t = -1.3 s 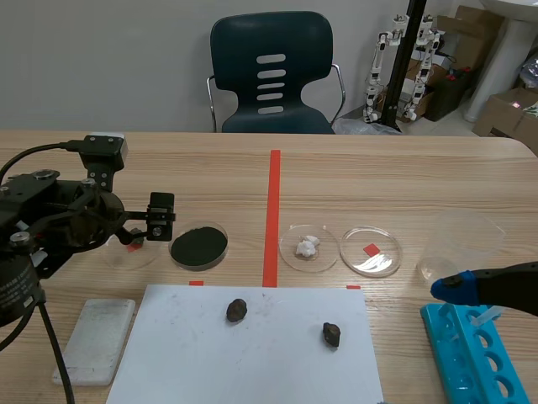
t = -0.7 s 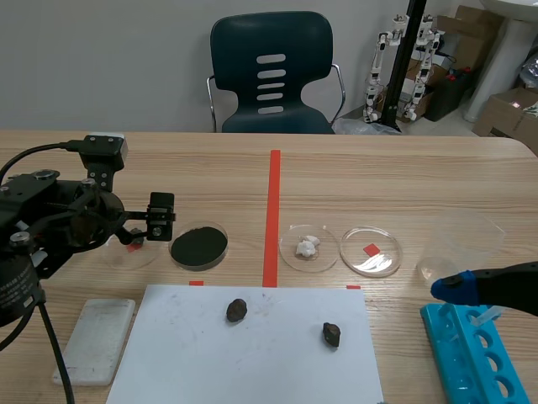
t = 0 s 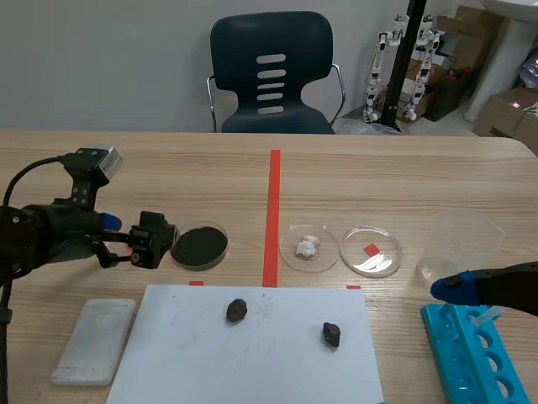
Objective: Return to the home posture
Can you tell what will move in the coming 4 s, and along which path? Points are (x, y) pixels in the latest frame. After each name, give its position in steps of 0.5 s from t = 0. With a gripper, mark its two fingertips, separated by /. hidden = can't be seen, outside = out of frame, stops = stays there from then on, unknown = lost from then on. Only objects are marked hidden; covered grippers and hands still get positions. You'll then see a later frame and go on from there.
left gripper: (119, 224)/(176, 233) (104, 239)/(166, 262) (89, 254)/(157, 291) (77, 266)/(150, 315) stops

